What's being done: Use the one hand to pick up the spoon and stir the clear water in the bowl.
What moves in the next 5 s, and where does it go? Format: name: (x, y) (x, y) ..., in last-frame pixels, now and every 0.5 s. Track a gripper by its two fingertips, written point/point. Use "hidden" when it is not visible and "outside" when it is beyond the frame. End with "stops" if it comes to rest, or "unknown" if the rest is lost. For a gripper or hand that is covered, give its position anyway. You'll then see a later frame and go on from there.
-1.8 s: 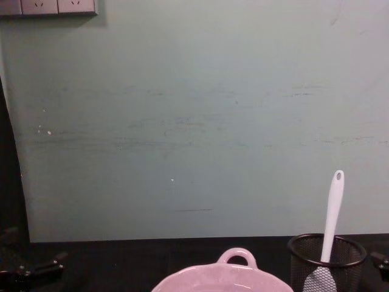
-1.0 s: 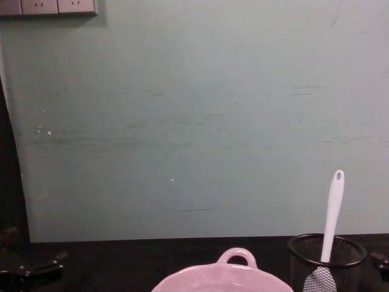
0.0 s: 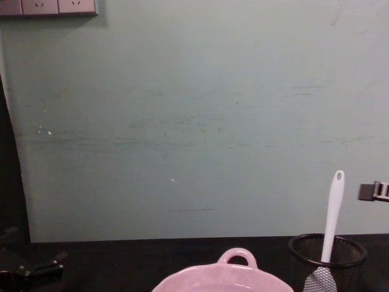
white silicone spatula: (328, 247) (328, 247) (328, 247) (328, 247) (327, 246) (322, 221) (315, 179) (308, 138) (261, 167) (239, 214) (219, 234)
robot's right gripper: (362, 193)/outside (323, 184)/(354, 200) (319, 185)/(349, 200) (325, 188)/(343, 198) (335, 192)/(340, 195) (344, 176)/(348, 177) (375, 94)/(378, 94) (328, 55)/(330, 55) (249, 106)/(252, 105) (252, 162)/(256, 160) (211, 191)/(215, 189)

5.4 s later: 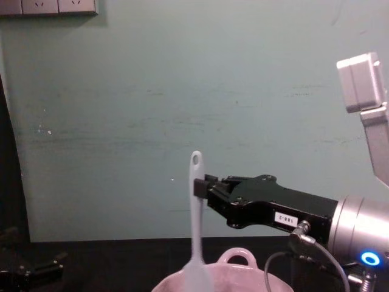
white silicone spatula: (197, 236) (242, 235) (210, 257) (210, 255) (223, 245) (234, 236) (237, 230) (241, 225) (234, 227) (204, 241) (216, 230)
robot's right gripper: (199, 185)/(204, 182) (241, 179)/(245, 176) (211, 202)/(216, 199) (193, 187)/(198, 184) (242, 178)/(246, 175) (224, 183)/(229, 181) (191, 182)/(196, 180) (232, 164)/(237, 162) (236, 167)/(241, 165) (196, 187)/(201, 185) (213, 174)/(218, 171)

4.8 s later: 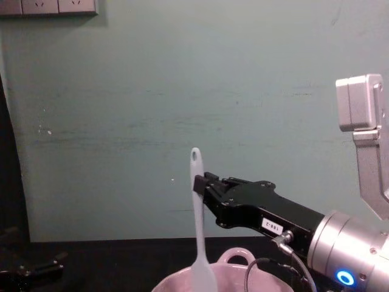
white silicone spatula: (200, 233) (239, 225) (227, 242) (208, 241) (214, 231) (208, 235) (202, 239) (225, 232) (233, 242) (199, 251) (211, 248)
robot's right gripper: (199, 181)/(204, 179) (236, 173)/(241, 171) (229, 185)/(235, 183) (196, 189)/(202, 187) (232, 174)/(237, 172) (228, 192)/(233, 190) (191, 192)/(197, 190) (224, 179)/(229, 177) (241, 182)/(246, 180) (194, 199)/(199, 197) (199, 184)/(205, 182)

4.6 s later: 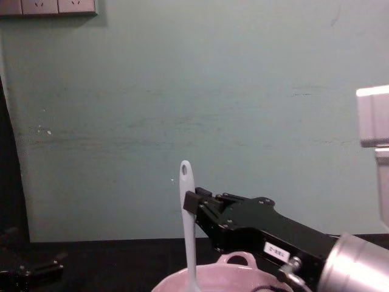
white silicone spatula: (190, 252) (216, 247) (241, 243) (202, 259) (199, 240) (230, 238) (211, 249) (213, 244) (236, 239) (216, 263) (197, 249)
robot's right gripper: (189, 198)/(195, 196) (207, 182)/(212, 180) (240, 189)/(245, 186) (202, 200)/(208, 197) (197, 189)/(202, 186) (241, 180)/(246, 178) (211, 195)/(216, 192) (200, 192)/(205, 190) (245, 185)/(250, 182) (208, 208)/(214, 205) (196, 194)/(201, 191)

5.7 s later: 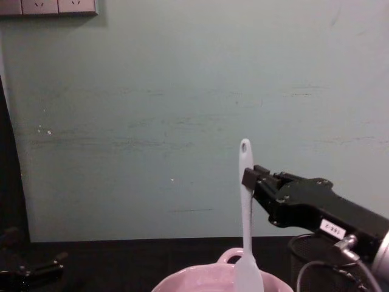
white silicone spatula: (247, 230) (267, 190) (331, 147) (334, 187) (331, 209) (327, 228) (326, 241) (328, 245) stops
robot's right gripper: (247, 175)/(253, 173) (275, 125)/(281, 125) (348, 84)/(352, 86) (353, 124)/(357, 125) (338, 171)/(342, 172) (333, 188)/(338, 189) (331, 188)/(339, 190) (322, 185)/(345, 191) (316, 191)/(349, 194) (338, 204)/(377, 189) (386, 200)/outside

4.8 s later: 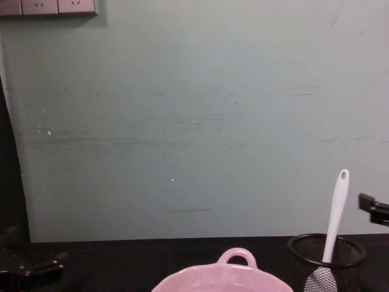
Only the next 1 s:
robot's right gripper: (363, 200)/outside outside outside

